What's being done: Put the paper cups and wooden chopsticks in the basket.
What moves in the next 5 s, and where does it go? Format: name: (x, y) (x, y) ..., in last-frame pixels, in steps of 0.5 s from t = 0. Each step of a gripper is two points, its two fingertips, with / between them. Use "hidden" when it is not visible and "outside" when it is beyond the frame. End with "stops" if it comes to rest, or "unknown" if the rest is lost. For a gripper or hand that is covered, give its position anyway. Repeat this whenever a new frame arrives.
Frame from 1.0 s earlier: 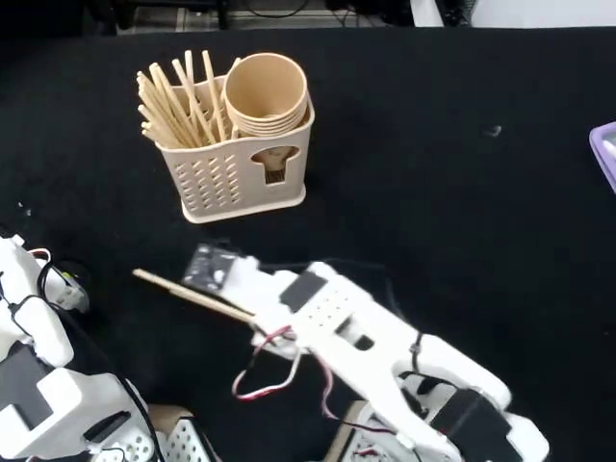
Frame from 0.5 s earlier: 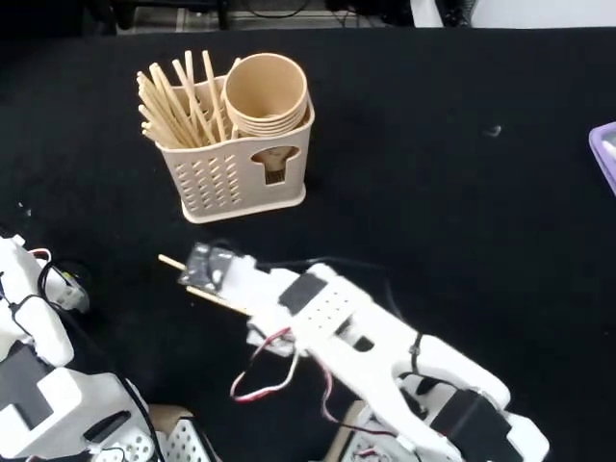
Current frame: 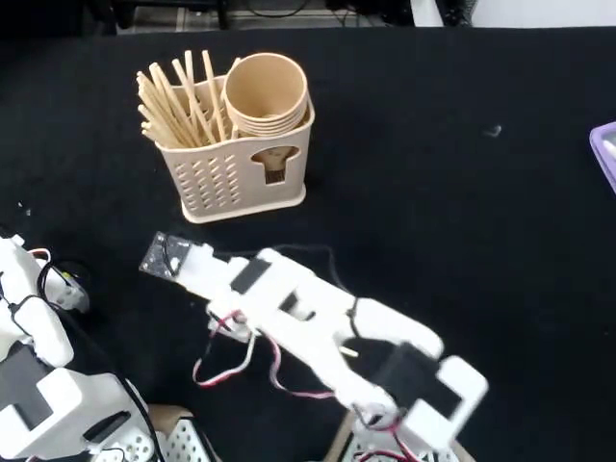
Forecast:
wooden chopstick: (262, 302) (241, 217) (220, 132) (204, 68) (208, 90) (212, 112) (213, 122) stops
wooden chopstick: (276, 315) (248, 226) (220, 138) (198, 72) (202, 94) (206, 116) (207, 126) stops
left gripper: (85, 310)/(90, 291) (85, 310)/(90, 291) (85, 310)/(90, 291) (85, 310)/(90, 291) (85, 310)/(90, 291) (85, 310)/(90, 291) (97, 312)/(107, 299) (117, 314)/(133, 309) (133, 307)/(151, 305) (145, 302)/(164, 302) (145, 302)/(164, 302)
right gripper: (229, 296)/(236, 286) (215, 211)/(227, 202) (201, 126)/(218, 118) (191, 62)/(213, 54) (200, 83)/(225, 72) (208, 103)/(236, 89) (271, 153)/(296, 143) (351, 217)/(371, 214) (361, 262)/(379, 260) (370, 294)/(386, 292) (370, 295)/(386, 293)

